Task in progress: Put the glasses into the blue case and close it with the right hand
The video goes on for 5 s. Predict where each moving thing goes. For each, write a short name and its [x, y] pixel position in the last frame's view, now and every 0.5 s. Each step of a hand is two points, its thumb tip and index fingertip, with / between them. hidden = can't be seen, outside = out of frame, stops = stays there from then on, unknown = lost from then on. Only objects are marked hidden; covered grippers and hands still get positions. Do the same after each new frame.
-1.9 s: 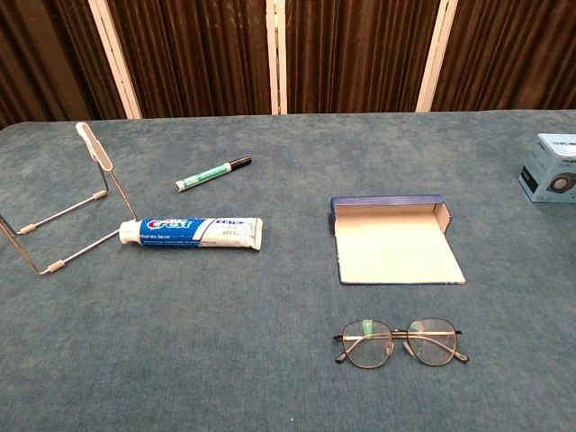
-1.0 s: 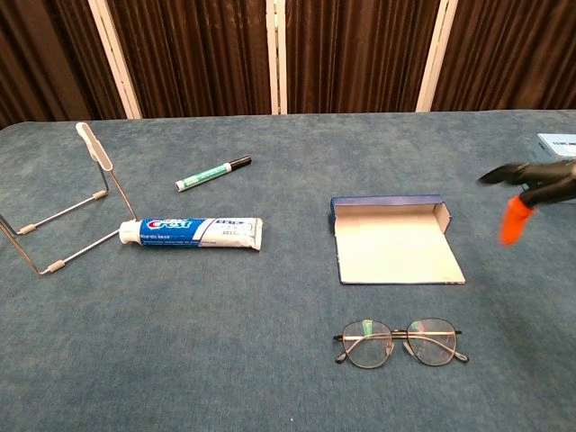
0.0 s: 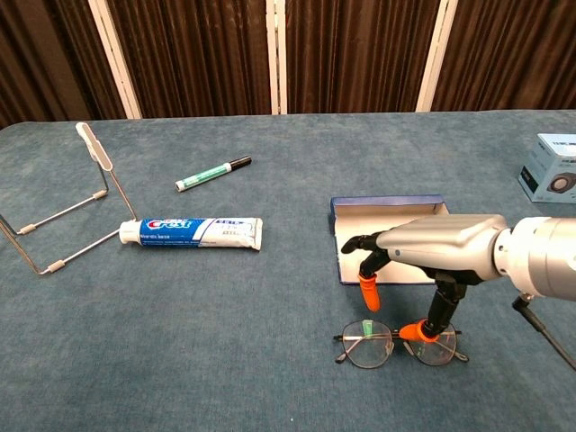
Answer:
wire-frame glasses: [400, 343] [401, 345] [407, 350] [386, 287] [373, 239] [374, 220] [385, 229] [388, 231] [389, 229] [393, 222] [394, 219]
five-fingered robot hand: [400, 333]/[374, 310] [400, 347]/[383, 328] [399, 344]/[393, 337] [385, 282]/[382, 278] [373, 234]/[373, 232] [374, 215]/[375, 213] [381, 223]/[351, 173] [375, 234]/[332, 170] [371, 233]/[331, 171] [382, 221]/[347, 159] [391, 225]/[348, 159]

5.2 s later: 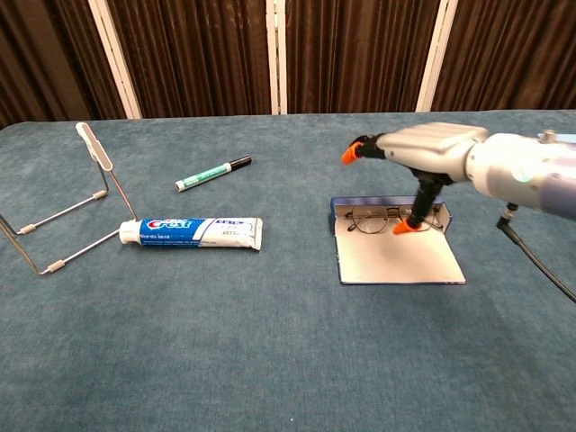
wire-frame glasses: [394, 219] [394, 219] [394, 219] [393, 218] [389, 213] [386, 210] [387, 217] [388, 243] [383, 254] hidden hidden
blue glasses case: [395, 239] [395, 239] [395, 239] [395, 239] [391, 227] [388, 217] [388, 221] [391, 244] [383, 251] [375, 255] [373, 258]
five-fingered robot hand: [394, 231]/[344, 162] [431, 275]/[372, 207] [424, 287]/[371, 223] [414, 289]/[366, 233] [407, 267]/[376, 240] [404, 243]/[383, 231] [408, 231]/[393, 222] [421, 233]/[412, 228] [403, 227]/[394, 224] [384, 232]/[364, 211] [392, 246]/[327, 168]

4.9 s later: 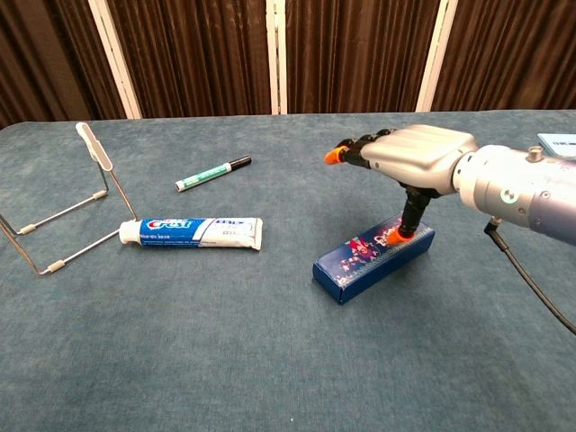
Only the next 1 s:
five-fingered robot hand: [388, 240]/[326, 160] [407, 270]/[330, 199] [401, 281]/[343, 234]

